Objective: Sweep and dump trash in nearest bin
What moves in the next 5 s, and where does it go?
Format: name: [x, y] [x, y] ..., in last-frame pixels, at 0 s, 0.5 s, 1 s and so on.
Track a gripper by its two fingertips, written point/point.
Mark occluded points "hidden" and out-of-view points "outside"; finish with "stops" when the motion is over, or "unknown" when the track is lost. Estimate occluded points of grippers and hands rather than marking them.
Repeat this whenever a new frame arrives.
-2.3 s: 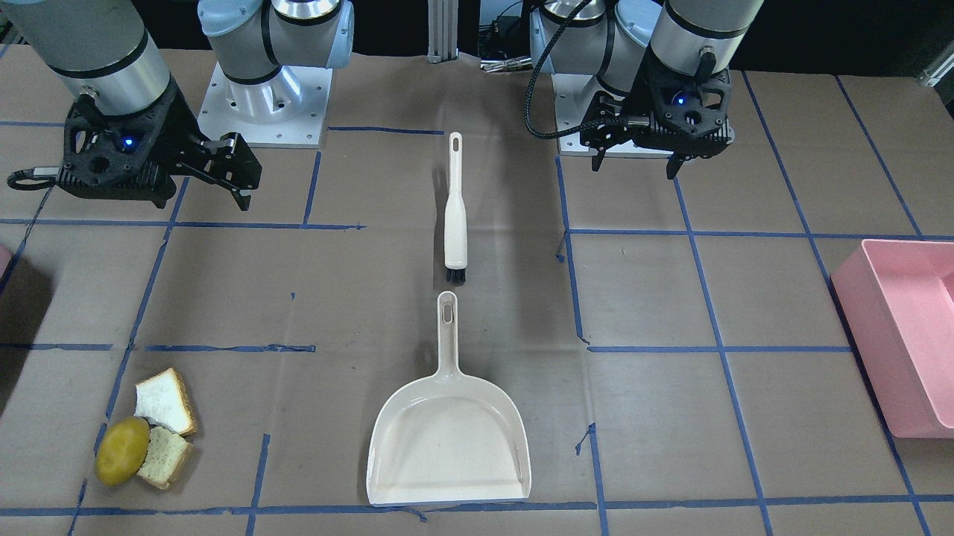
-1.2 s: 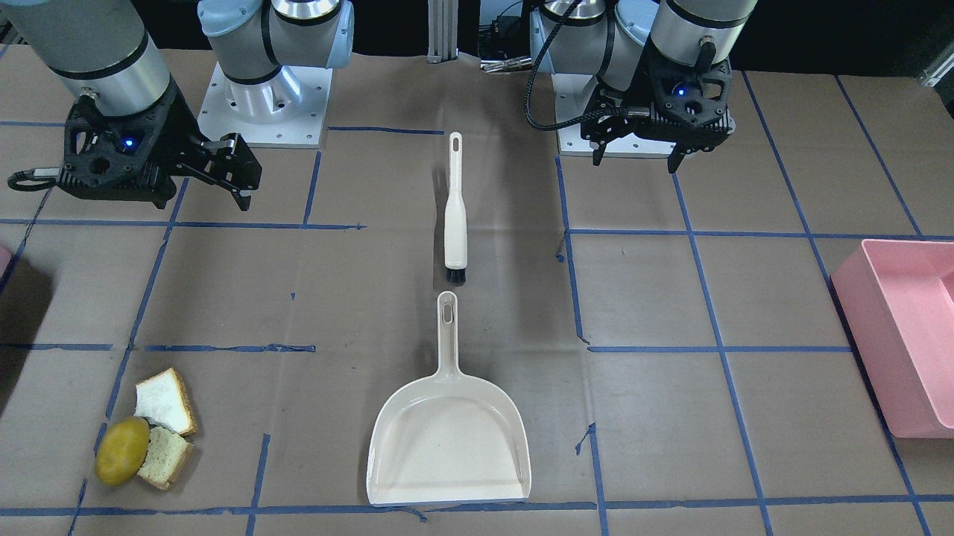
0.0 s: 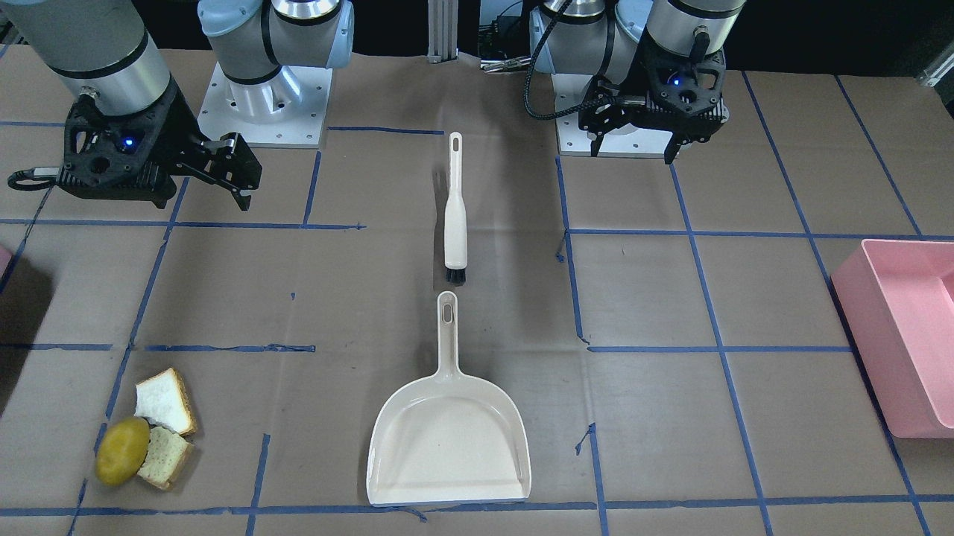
robot's left gripper: [662, 161]/[595, 154] [656, 162]/[590, 157] [625, 158]/[560, 157] [570, 149]/[510, 149] [525, 161]/[470, 161] [502, 168]/[452, 168] [494, 173]/[446, 174] [481, 179]/[435, 177] [481, 179]/[435, 178] [478, 179]/[435, 178] [472, 180]/[437, 178]

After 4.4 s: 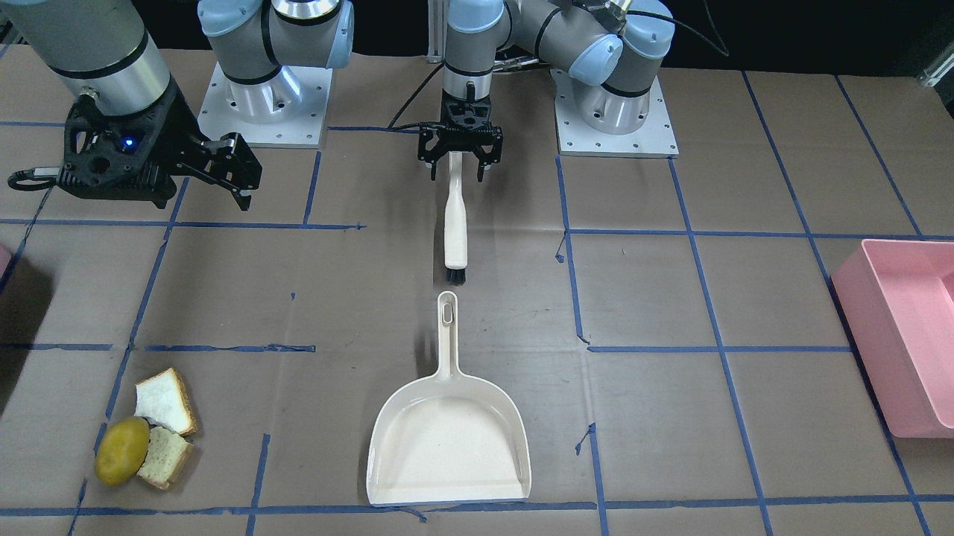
white hand brush: [456, 211] [456, 211] [454, 209] [451, 205] [448, 201] [487, 210] [533, 221] [578, 231] [611, 242] [616, 238] [623, 233]
robot's left gripper: [479, 179]/[435, 178] [474, 180]/[437, 179] [468, 179]/[437, 177] [458, 178]/[445, 177] [453, 171]/[439, 170] [475, 166]/[461, 166] [506, 169]/[491, 169] [572, 180]/[555, 180] [617, 188]/[600, 188] [619, 182]/[602, 182] [623, 176]/[606, 176]
robot's right gripper: [244, 205]/[168, 203] [244, 205]/[168, 203] [244, 205]/[168, 203] [244, 205]/[168, 203] [244, 205]/[168, 203] [245, 205]/[169, 203] [246, 204]/[170, 202] [246, 201]/[169, 199] [280, 227]/[205, 226] [391, 298]/[316, 295] [460, 340]/[392, 335]

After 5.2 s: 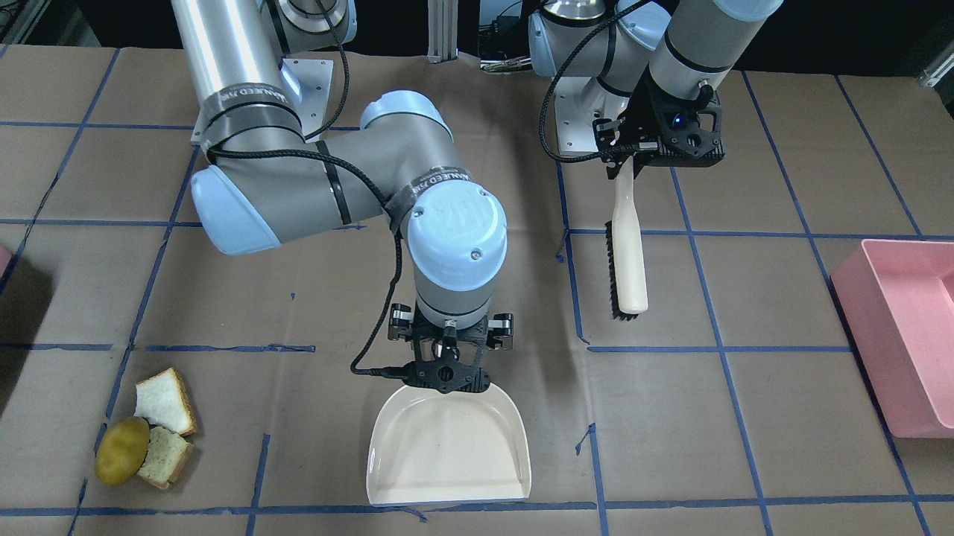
white hand brush: [628, 231] [625, 225] [623, 222] [622, 220] [622, 220] [622, 220] [621, 219] [619, 217] [616, 217] [608, 216] [585, 221]
white dustpan: [449, 417] [449, 417] [449, 417] [449, 417] [449, 417] [449, 417] [449, 417] [429, 421] [400, 422] [355, 409] [281, 381]
robot's left gripper: [628, 176]/[611, 176] [627, 170]/[610, 169] [626, 167]/[609, 167] [624, 166]/[607, 166] [624, 166]/[608, 166] [624, 166]/[608, 166] [624, 165]/[607, 165] [622, 163]/[606, 163] [621, 166]/[605, 165] [612, 169]/[596, 168] [591, 168]/[575, 167]
robot's right gripper: [480, 349]/[415, 342] [488, 345]/[427, 338] [483, 348]/[425, 343] [482, 353]/[424, 347] [479, 352]/[422, 346] [478, 355]/[422, 348] [467, 355]/[428, 351] [452, 354]/[432, 352] [430, 353]/[407, 349] [382, 332]/[357, 329] [275, 284]/[248, 285]

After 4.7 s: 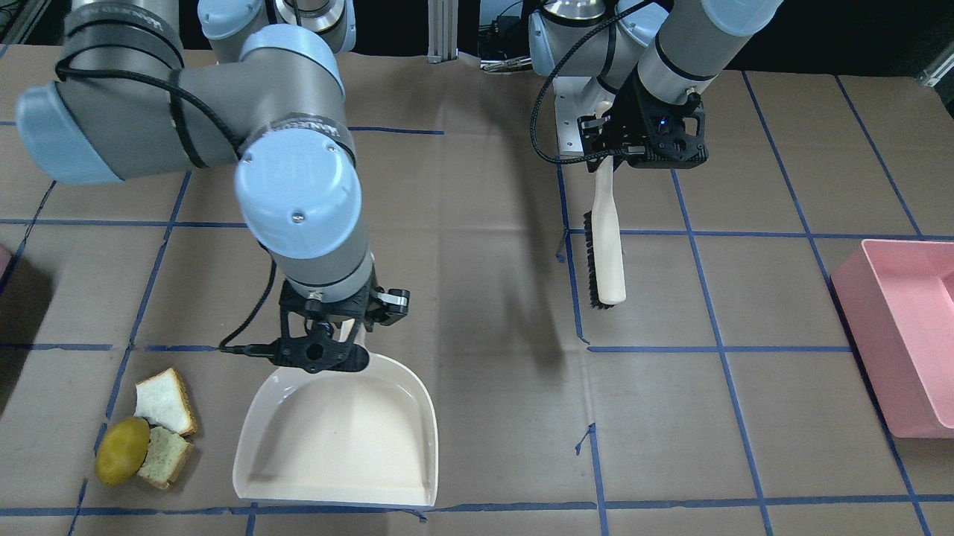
white hand brush: [605, 216] [575, 223] [545, 230] [477, 263] [384, 310] [307, 347] [274, 373] [241, 399] [218, 415] [215, 409] [218, 402]
white dustpan: [340, 405] [252, 369] [164, 334] [81, 321] [27, 326] [6, 332] [12, 357] [17, 382] [23, 402] [31, 411] [35, 413]
robot's left gripper: [606, 168]/[590, 168] [586, 168]/[569, 167] [549, 175]/[533, 174] [494, 204]/[477, 203] [408, 252]/[390, 248] [330, 285]/[312, 281] [275, 330]/[257, 325] [258, 361]/[241, 357] [254, 367]/[238, 363] [246, 366]/[231, 363] [246, 358]/[231, 356]
robot's right gripper: [356, 318]/[330, 316] [235, 270]/[207, 272] [126, 233]/[99, 241] [20, 233]/outside outside outside outside outside outside outside outside

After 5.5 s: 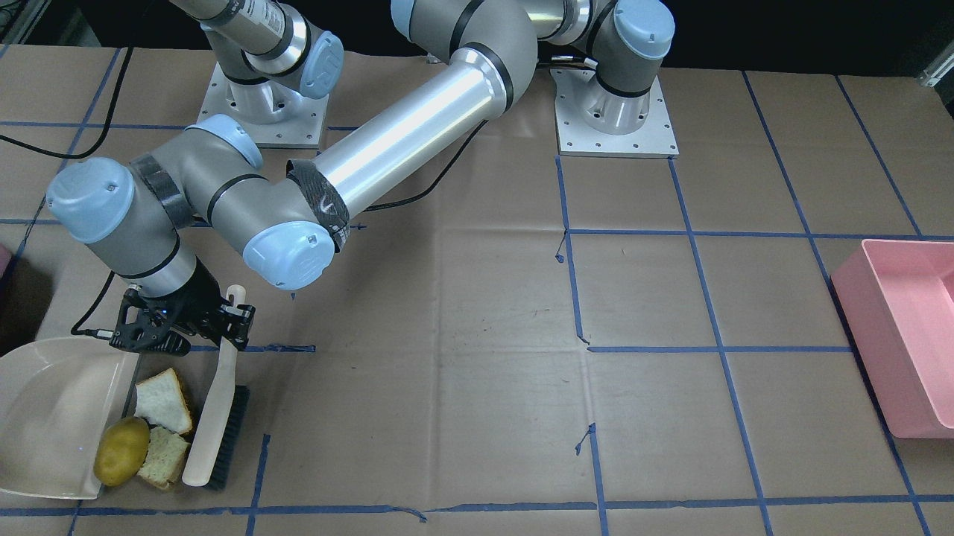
white hand brush: [221, 395] [195, 386] [169, 378] [149, 370] [130, 362] [114, 354] [154, 348] [183, 341] [146, 334] [131, 330] [137, 328]
yellow potato: [122, 451] [103, 452] [84, 452] [65, 446] [46, 439] [28, 432] stops
white bread slice: [165, 400] [153, 395] [141, 390] [139, 389] [139, 391] [139, 391] [140, 389] [137, 387] [108, 388] [91, 388] [87, 386]
small yellowish bread piece: [164, 457] [146, 456] [127, 456] [110, 455] [93, 454] [78, 452] [85, 449] [90, 447] [85, 451] stops
robot's left gripper: [246, 347]/[230, 346] [236, 336]/[220, 335] [205, 328]/[189, 326] [163, 322]/[146, 319] [131, 307]/[114, 302] [146, 303]/[129, 299] [185, 302]/[168, 303] [201, 294]/[184, 297] [173, 287]/[156, 288] [120, 280]/[101, 280] [114, 282]/[95, 280]

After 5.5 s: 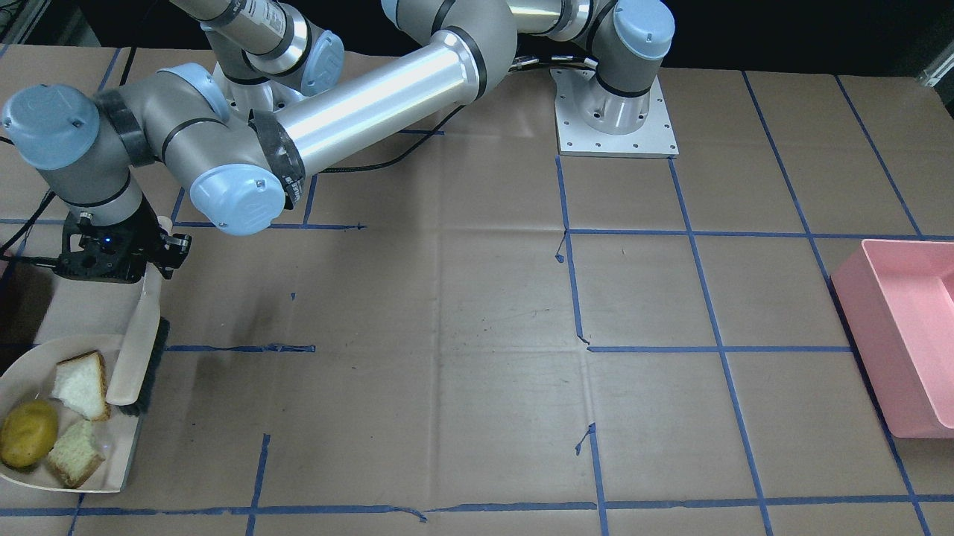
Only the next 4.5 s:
white hand brush: [143, 326] [204, 323] [267, 315] [368, 256] [391, 233] [412, 211] [433, 188] [440, 187] stops
white dustpan: [54, 411] [60, 412] [67, 413] [77, 415] [71, 395] [64, 373] [57, 352] [30, 303] [3, 256] hidden
yellow potato: [28, 433] [33, 434] [38, 435] [49, 439] [39, 418] [28, 396] [17, 374] hidden hidden hidden
white bread slice: [82, 384] [86, 385] [90, 386] [103, 389] [95, 367] [87, 346] [79, 324] hidden hidden hidden
small yellowish bread piece: [76, 454] [80, 455] [84, 456] [97, 459] [87, 440] [77, 421] [67, 403] hidden hidden hidden
robot's left gripper: [167, 279]/[149, 278] [207, 287]/[189, 286] [275, 267]/[257, 268] [370, 206]/[353, 208] [431, 174]/[417, 175] [443, 157]/[430, 157] [443, 149]/[430, 148] [447, 149]/[434, 148] stops

